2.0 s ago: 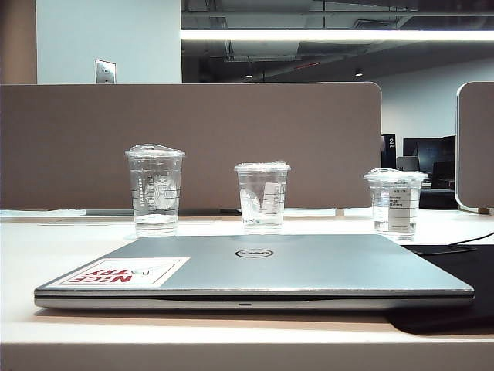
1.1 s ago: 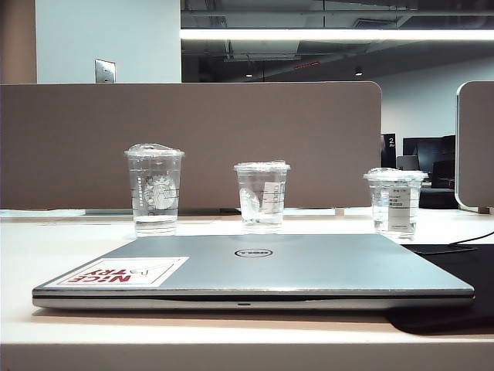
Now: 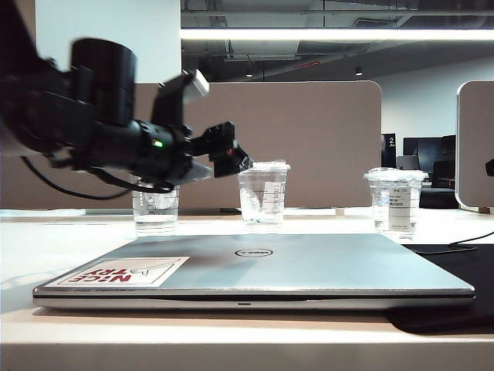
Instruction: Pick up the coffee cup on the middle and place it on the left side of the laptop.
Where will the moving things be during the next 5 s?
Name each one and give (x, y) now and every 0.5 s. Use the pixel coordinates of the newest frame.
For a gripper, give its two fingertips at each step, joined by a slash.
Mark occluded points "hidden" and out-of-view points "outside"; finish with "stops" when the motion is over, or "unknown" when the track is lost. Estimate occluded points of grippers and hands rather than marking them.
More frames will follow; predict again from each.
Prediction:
clear lidded plastic coffee cup: (262, 197) (262, 197) (262, 197) (263, 197) (263, 197) (264, 197) (266, 196) (266, 193) (270, 166) (265, 121) (219, 80)
robot's left gripper: (214, 172)/(253, 163) (230, 212)/(271, 206) (240, 222)/(280, 217) (248, 217)/(288, 210) (251, 210)/(289, 203) (251, 209)/(290, 202) (255, 209)/(286, 203) (255, 208)/(286, 202) (263, 174)/(293, 167) (262, 136)/(291, 126) (199, 94)/(230, 81)

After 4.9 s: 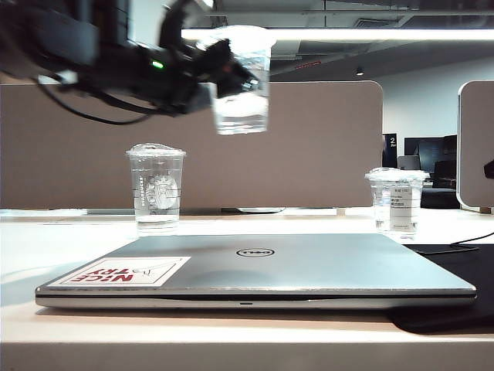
clear lidded plastic coffee cup: (239, 80) (120, 79) (75, 140) (73, 183) (71, 207) (72, 212) (79, 213) stops
robot's left gripper: (226, 98)/(256, 85) (102, 91)/(140, 80) (57, 159)/(102, 157) (61, 194)/(106, 190) (58, 220)/(103, 216) (54, 224)/(104, 219) (43, 211)/(99, 205) (10, 151)/(68, 142) (25, 87)/(31, 85) outside outside
robot's right gripper: outside (492, 158)/(492, 158) (468, 155)/(468, 155) (468, 162)/(468, 162) (467, 162)/(467, 162) (467, 162)/(467, 162) (467, 162)/(467, 162) (476, 153)/(476, 153) outside outside outside

